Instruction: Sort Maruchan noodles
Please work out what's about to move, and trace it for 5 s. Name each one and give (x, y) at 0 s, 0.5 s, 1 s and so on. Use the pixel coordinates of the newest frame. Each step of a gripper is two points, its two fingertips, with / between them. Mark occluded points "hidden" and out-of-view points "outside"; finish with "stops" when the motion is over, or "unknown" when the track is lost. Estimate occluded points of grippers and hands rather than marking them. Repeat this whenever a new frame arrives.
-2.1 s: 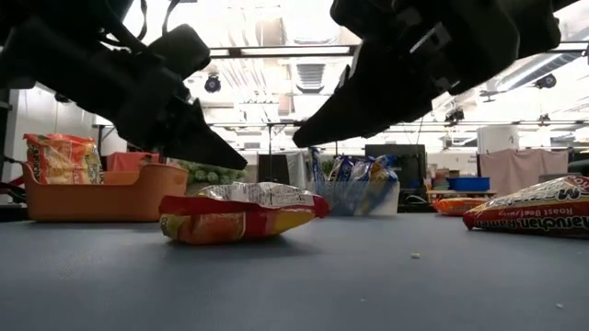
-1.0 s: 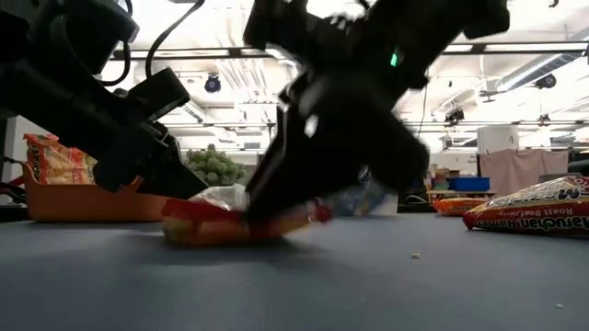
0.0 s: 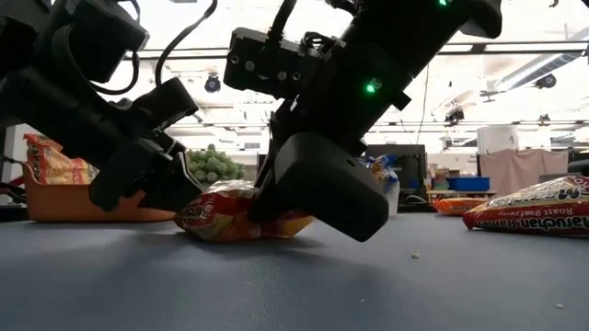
red roast beef ramen packet: (245, 211) (242, 190) (239, 173) (239, 173) (235, 171) (229, 168) (229, 156) (216, 69) hidden hidden hidden
robot's left gripper: (220, 212)/(220, 212) (219, 185)/(219, 185) (210, 80)/(210, 80) (210, 104)/(197, 92) (227, 138)/(222, 144) (221, 151)/(220, 153) (223, 139)/(223, 139) outside outside outside outside
robot's right gripper: (257, 213)/(258, 200) (257, 170)/(257, 170) (250, 138)/(250, 138) (244, 137)/(244, 137) (241, 134)/(241, 134) (228, 122)/(230, 125) (237, 27)/(247, 61) outside outside/(342, 24) stops

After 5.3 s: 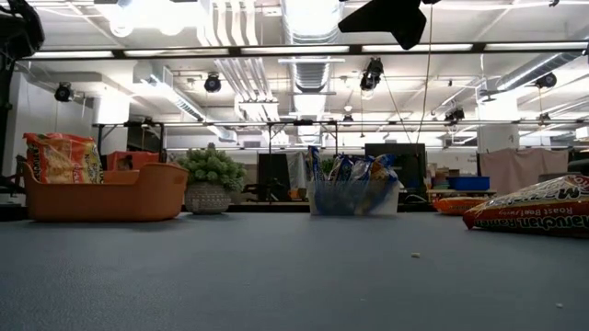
orange chicken ramen packet: (463, 206) (463, 206) (463, 206) (463, 206) (463, 206) (463, 206) (463, 206) (463, 206) (462, 205) (441, 195) (415, 204)
robot's left gripper: outside outside outside outside outside outside (215, 49)/(206, 48) (232, 52)/(230, 54) (230, 62)/(229, 64) (234, 58)/(234, 58) (240, 55)/(241, 55)
robot's right gripper: outside/(340, 26) outside/(340, 26) outside/(340, 26) outside/(340, 26) (329, 44)/(334, 66) (407, 123)/(413, 135) (453, 162)/(460, 159) (456, 173)/(461, 170) (462, 195)/(463, 195) (447, 207)/(447, 207) (371, 149)/(371, 149)

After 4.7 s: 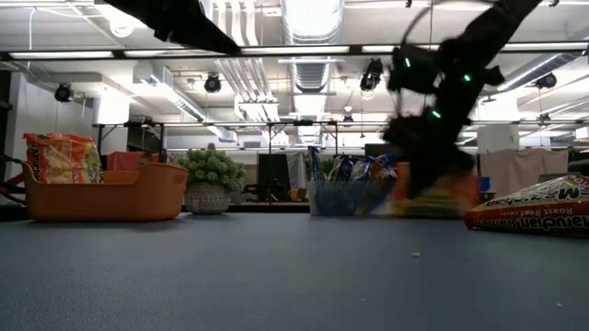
orange chicken ramen packet: (434, 191) (406, 210) (405, 209) (369, 212) (347, 213) (347, 213) (347, 213) (345, 210) (342, 206) (339, 205) (341, 197)
robot's left gripper: (237, 53)/(237, 52) (243, 63)/(244, 64) (253, 82)/(253, 83) (257, 76)/(257, 77) (271, 98)/(270, 99) (306, 172)/(306, 175) (309, 197)/(309, 200) (301, 209)/(301, 213) (299, 213)/(299, 217) (298, 213)/(298, 218) (291, 223)/(290, 227)
robot's right gripper: (412, 202)/(412, 202) (374, 147)/(374, 147) (395, 204)/(395, 204) (334, 158)/(334, 158) (371, 156)/(371, 156) (383, 176)/(383, 176) (371, 170)/(384, 181) (353, 175)/(376, 197) (345, 180)/(369, 203) (330, 195)/(355, 219) (352, 172)/(376, 195)

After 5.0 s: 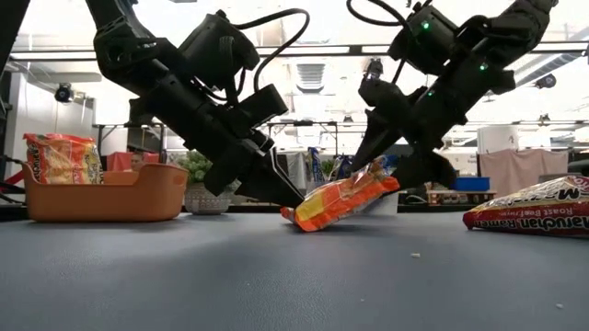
orange chicken ramen packet: (341, 197) (341, 197) (336, 196) (333, 180) (322, 106) (310, 29) (309, 9) (309, 12) (309, 15) (279, 30) (205, 62)
robot's left gripper: (291, 223)/(290, 227) (291, 223)/(290, 227) (290, 224)/(289, 228) (279, 182)/(278, 184) (268, 61)/(265, 57) outside (260, 11)/outside (285, 9)/outside (287, 6)/outside (280, 25)/(283, 18) (205, 74)/(211, 70)
robot's right gripper: (352, 172)/(376, 195) (340, 177)/(363, 203) (323, 183)/(339, 206) (324, 176)/(332, 189) (323, 106)/(325, 117) (315, 5)/(315, 14) outside outside outside outside/(318, 3) outside/(333, 2)

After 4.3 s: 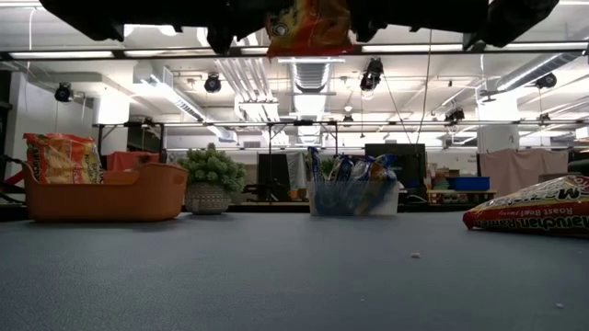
orange chicken ramen packet: (309, 17) (235, 49) (160, 82) (107, 111) (140, 129) (138, 148) (148, 154) (151, 154) stops
robot's left gripper: (286, 13)/(289, 4) (247, 50)/(252, 44) (127, 80)/(135, 81) (103, 99)/(111, 99) (132, 117)/(141, 115) (130, 139)/(141, 138) (138, 152)/(152, 151) (159, 137)/(184, 133) (184, 114)/(205, 109) (241, 41)/(251, 27) (234, 56)/(236, 49)
robot's right gripper: outside outside/(329, 2) outside/(332, 3) outside/(332, 5) outside/(332, 5) outside/(332, 5) outside/(332, 6) outside/(332, 6) outside/(332, 6) outside/(332, 14) (350, 18)/(356, 59)

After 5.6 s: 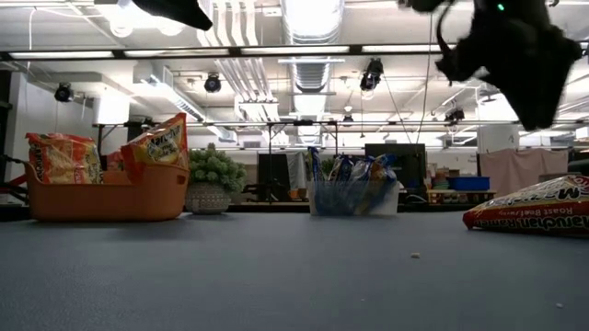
red roast beef ramen packet: (541, 209) (430, 210) (320, 211) (275, 211) (275, 211) (275, 211) (275, 211) (275, 211) (275, 211) (273, 209) (270, 207)
robot's left gripper: (210, 28)/(198, 13) (207, 25)/(193, 9) (210, 26)/(200, 12) (220, 69)/(208, 59) (234, 108)/(225, 100) (253, 167)/(249, 165) (260, 172)/(256, 169) (237, 195)/(230, 197) (228, 204)/(221, 207) (217, 217)/(210, 221) (219, 216)/(213, 219)
robot's right gripper: (535, 129)/(548, 127) outside (396, 147)/(396, 147) (380, 169)/(380, 169) (326, 126)/(326, 126) (340, 116)/(340, 116) (360, 133)/(360, 134) (346, 152)/(347, 152) (356, 171)/(371, 192) (319, 177)/(344, 214) (288, 185)/(313, 223)

